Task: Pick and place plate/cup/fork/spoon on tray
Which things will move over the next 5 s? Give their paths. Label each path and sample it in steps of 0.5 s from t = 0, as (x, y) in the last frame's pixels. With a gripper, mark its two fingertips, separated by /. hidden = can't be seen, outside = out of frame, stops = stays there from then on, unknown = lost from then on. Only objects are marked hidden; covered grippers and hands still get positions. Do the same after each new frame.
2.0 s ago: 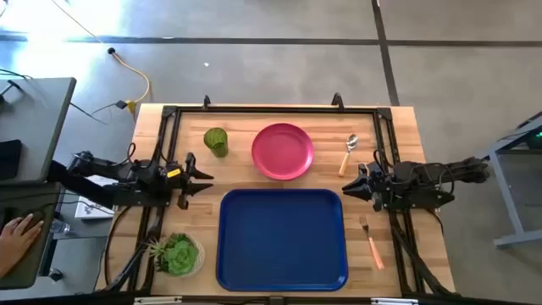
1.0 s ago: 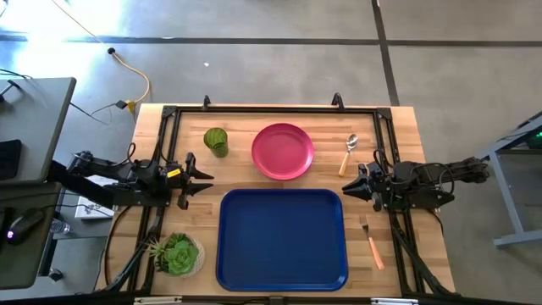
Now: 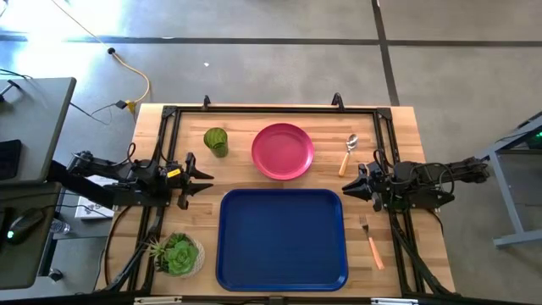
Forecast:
robot's left gripper: (214, 179)/(214, 185) (214, 179)/(214, 185) (214, 179)/(214, 185) (214, 179)/(214, 185) (214, 179)/(214, 184) (214, 178)/(213, 182) (214, 177)/(213, 181) (214, 170)/(213, 176) (202, 147)/(202, 155) (210, 143)/(212, 152) (211, 133)/(215, 142)
robot's right gripper: (344, 193)/(343, 190) (344, 193)/(343, 190) (344, 193)/(343, 190) (344, 193)/(343, 190) (344, 193)/(343, 190) (343, 187)/(342, 185) (343, 187)/(342, 185) (343, 187)/(342, 185) (342, 182)/(342, 180) (343, 175)/(343, 173) (344, 171)/(344, 169)

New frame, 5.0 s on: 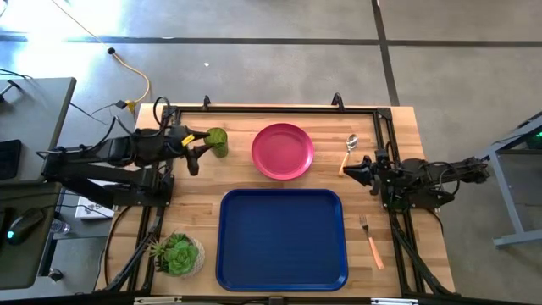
green cup: (216, 142) (216, 142) (216, 142) (216, 142) (216, 142) (216, 142) hidden hidden (225, 130) (228, 134) (233, 152)
robot's left gripper: (211, 133)/(215, 142) (212, 127)/(216, 136) (218, 132)/(221, 140) (221, 137)/(223, 145) (221, 139)/(224, 147) (220, 139)/(223, 147) (221, 142)/(221, 142) (221, 141)/(221, 142) (224, 137)/(224, 137) (227, 136)/(227, 136) (231, 158)/(231, 158)

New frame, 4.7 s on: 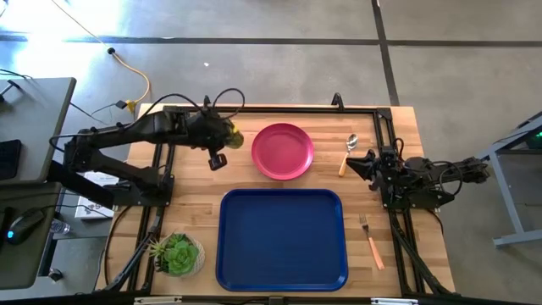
green cup: (230, 136) (234, 163) hidden hidden hidden hidden hidden hidden hidden hidden (236, 212)
robot's left gripper: (229, 143)/(229, 143) (231, 169)/(231, 169) (232, 192)/(232, 193) (232, 212)/(232, 212) (236, 219)/(236, 219) (237, 221)/(237, 221) (237, 221)/(237, 221) (237, 220)/(237, 224) (240, 222)/(240, 226) (241, 216)/(241, 220) (252, 206)/(252, 210)

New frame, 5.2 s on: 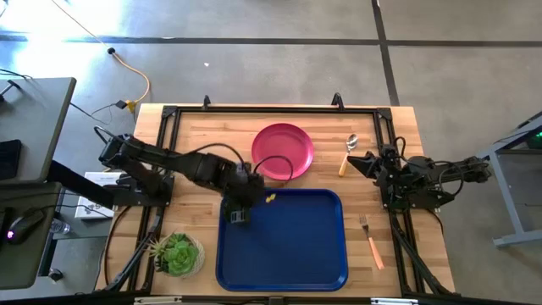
robot's left gripper: (256, 197)/(256, 201) (262, 168)/(262, 172) (258, 140)/(258, 144) (249, 122)/(249, 126) (242, 113)/(242, 116) (238, 108)/(239, 111) stops
robot's right gripper: (349, 159)/(348, 158) (361, 148)/(360, 146) (356, 136)/(357, 135) (350, 123)/(354, 120) (328, 124)/(336, 123) (314, 132)/(321, 131) (312, 137)/(319, 136) (306, 142)/(314, 141) (307, 146)/(313, 144) (309, 145)/(309, 145) (308, 142)/(308, 142)

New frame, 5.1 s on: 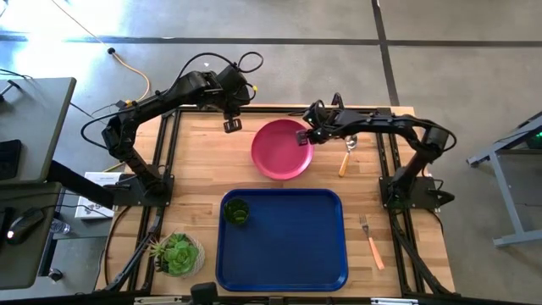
pink plate: (282, 150) (285, 149) (289, 172) (292, 195) (290, 217) (286, 237) (282, 243) stops
robot's right gripper: (308, 140)/(308, 140) (311, 137)/(311, 137) (318, 139)/(318, 139) (321, 172)/(321, 172) (319, 198)/(319, 198) (313, 217)/(313, 217) (306, 225)/(306, 225) stops

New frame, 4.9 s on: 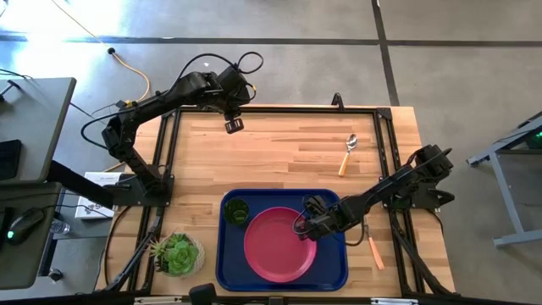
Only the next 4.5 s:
robot's right gripper: (304, 227)/(307, 225) (303, 227)/(308, 225) (304, 219)/(309, 217) (312, 197)/(317, 196) (333, 168)/(338, 169) (342, 156)/(350, 157) stops

